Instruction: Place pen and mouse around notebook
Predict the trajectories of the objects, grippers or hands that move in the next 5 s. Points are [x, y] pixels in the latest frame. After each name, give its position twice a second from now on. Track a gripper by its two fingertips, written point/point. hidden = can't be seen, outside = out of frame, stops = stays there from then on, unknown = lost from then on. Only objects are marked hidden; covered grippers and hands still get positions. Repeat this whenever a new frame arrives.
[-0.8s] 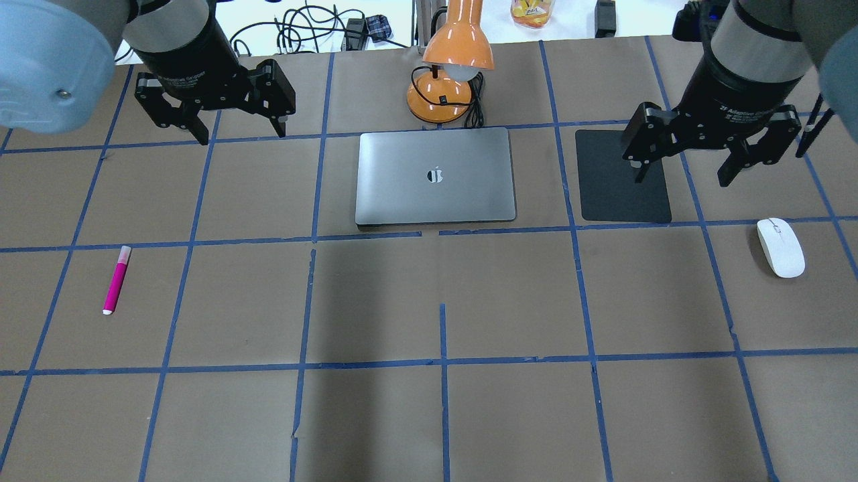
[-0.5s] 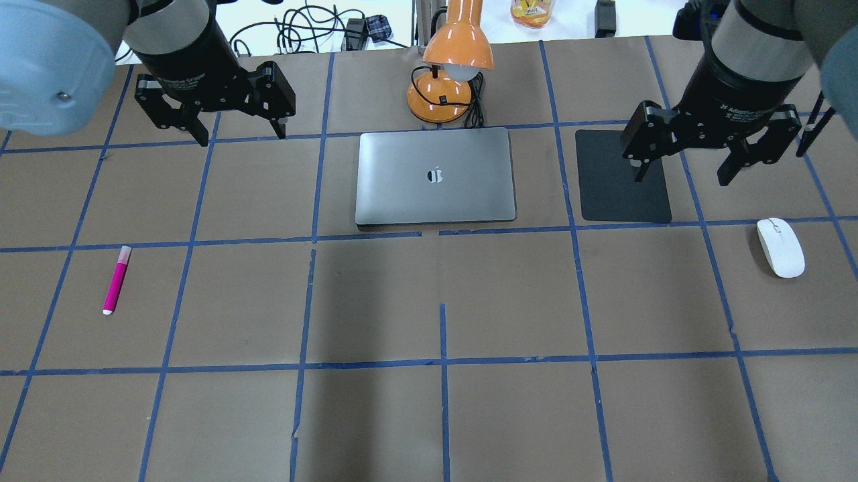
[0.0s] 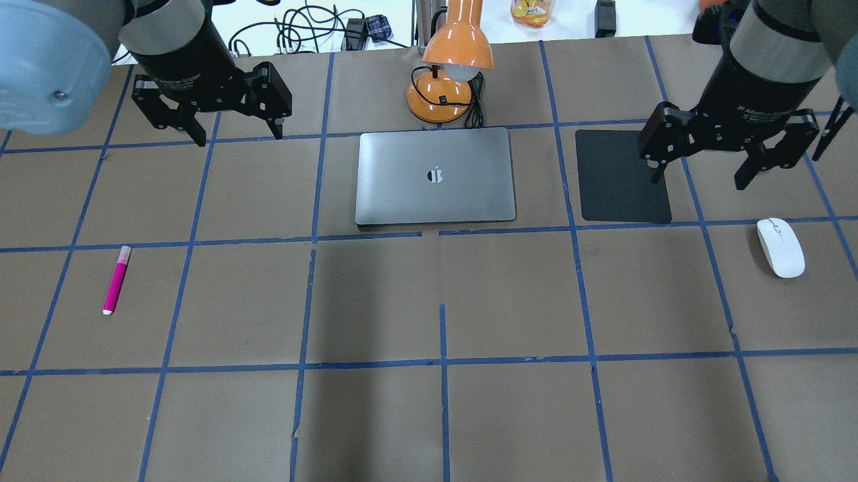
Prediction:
pink pen: [117, 280] [117, 280] [117, 280] [117, 280] [117, 280] [117, 280] [117, 274] [163, 254] [281, 251] [396, 274] [435, 272]
robot's left gripper: [206, 141]/[276, 134] [167, 175]/[228, 168] [112, 232]/[162, 230] [97, 269]/[141, 269] [97, 287]/[136, 286] [110, 286]/[125, 286] [113, 279]/[122, 278] [159, 262]/[168, 259] [282, 254]/[289, 248] [394, 278]/[397, 270] [438, 276]/[439, 267]
robot's right gripper: [656, 178]/[735, 184] [754, 170]/[832, 181] [793, 170]/outside [791, 175]/[853, 171] [774, 200]/[829, 198] [762, 215]/[814, 214] [756, 224]/[806, 223] [751, 233]/[800, 232] [749, 237]/[798, 236] stops

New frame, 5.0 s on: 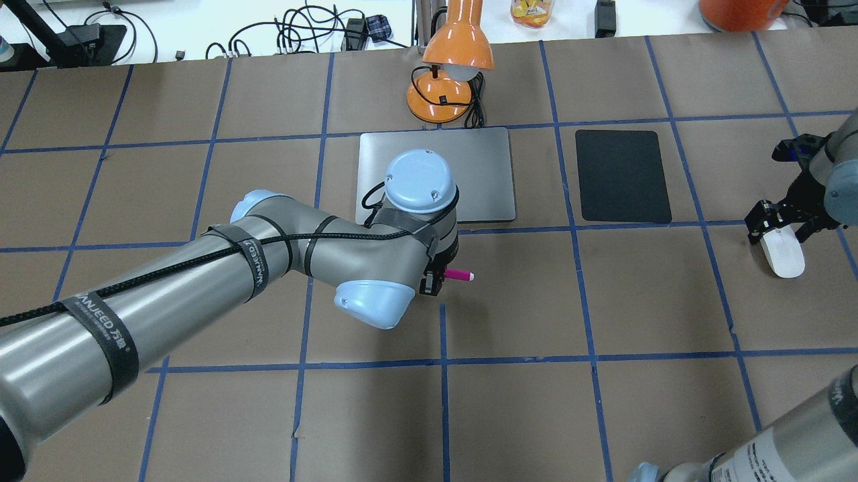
white computer mouse: [780, 248] [781, 246] [783, 245] [752, 222] [715, 193] [678, 165] [630, 157] [622, 166] stops
robot's left gripper: [438, 276]/[440, 267] [446, 282]/[453, 248] [425, 234]/[457, 191] [304, 201]/[370, 180] [236, 164]/[306, 162] [230, 157]/[300, 156] stops
robot's right gripper: [753, 240]/[797, 239] [756, 241]/[794, 240] [761, 239]/[793, 238] [763, 221]/[795, 220] [724, 184]/[757, 183] [662, 155]/[693, 157] [613, 149]/[642, 152] [607, 158]/[637, 162] [604, 146]/[650, 152] [619, 132]/[676, 137] [619, 154]/[689, 157]

